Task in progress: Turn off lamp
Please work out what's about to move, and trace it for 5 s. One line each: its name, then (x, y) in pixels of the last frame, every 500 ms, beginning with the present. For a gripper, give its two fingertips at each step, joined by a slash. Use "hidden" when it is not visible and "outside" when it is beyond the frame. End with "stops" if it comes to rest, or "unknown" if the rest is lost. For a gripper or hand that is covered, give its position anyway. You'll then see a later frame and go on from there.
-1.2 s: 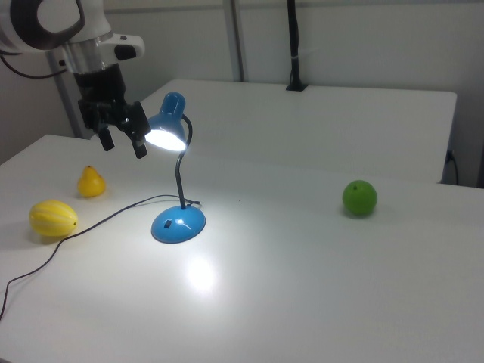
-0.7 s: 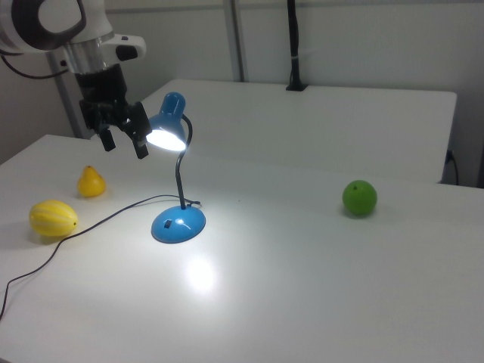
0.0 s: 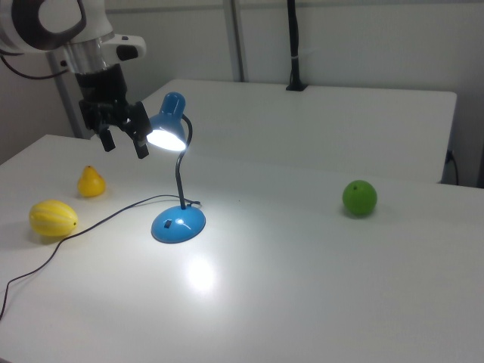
gripper: (144, 156)/(113, 150) (141, 159)/(119, 156) (131, 160)/(130, 160) (134, 164)/(134, 164) (148, 185)/(148, 185) (160, 211)/(160, 211) (164, 224)/(164, 223) (167, 229)/(167, 229) stops

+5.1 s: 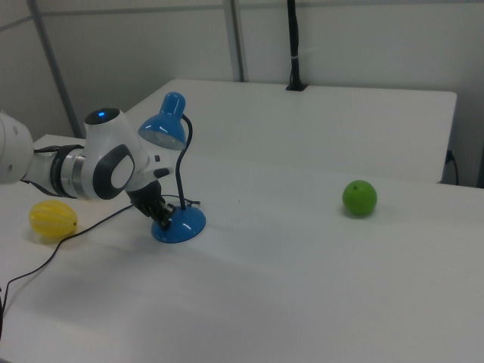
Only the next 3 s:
gripper: (166, 227)/(166, 227) (161, 238)/(160, 238) (140, 214)/(139, 214) (135, 172)/(134, 172) (137, 161)/(134, 161) (147, 159)/(118, 155) (150, 155)/(118, 150)

